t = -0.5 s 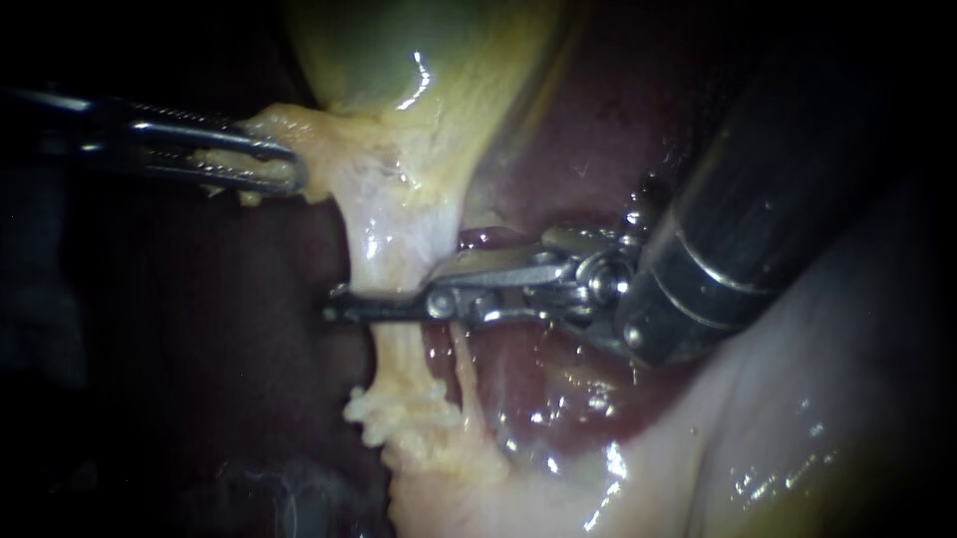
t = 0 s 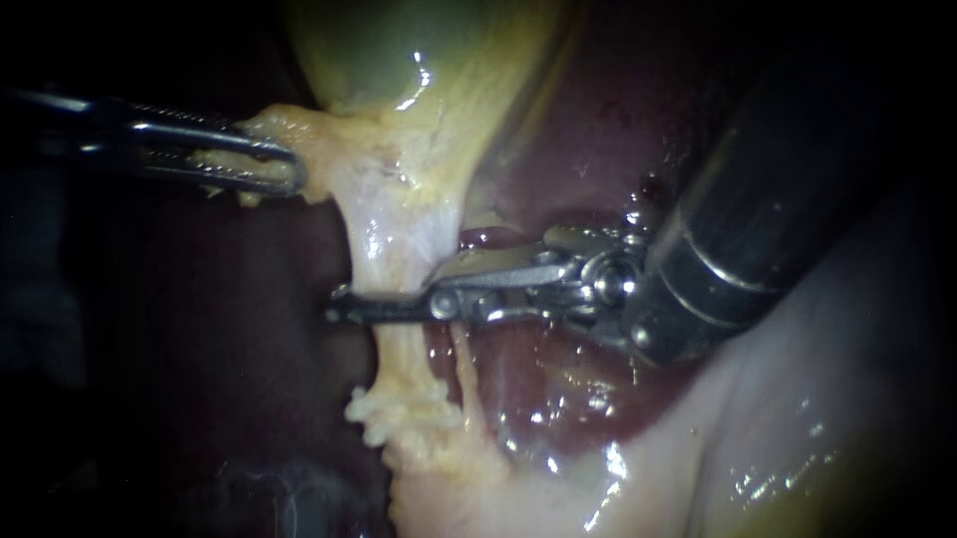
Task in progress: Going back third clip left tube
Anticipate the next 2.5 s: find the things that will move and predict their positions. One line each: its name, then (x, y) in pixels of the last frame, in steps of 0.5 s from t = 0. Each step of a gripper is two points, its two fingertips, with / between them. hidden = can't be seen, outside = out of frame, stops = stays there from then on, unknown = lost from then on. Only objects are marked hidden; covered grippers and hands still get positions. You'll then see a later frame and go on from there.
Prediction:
white plastic clip: (383, 305) (384, 272) (382, 271) (380, 269) (404, 283) (428, 297)
yellow-green gallbladder with pale duct: (420, 142) (423, 134) (422, 135) (420, 136) (429, 143) (438, 149)
left gripper: (305, 178)/(298, 166) (304, 169)/(298, 157) (301, 169)/(295, 157) (298, 169)/(292, 157) (336, 184)/(330, 172) (374, 199)/(368, 187)
right gripper: (330, 300)/(327, 314) (342, 273)/(335, 318) (448, 259)/(445, 331) (553, 245)/(555, 344) (562, 246)/(565, 347) (571, 247)/(576, 350)

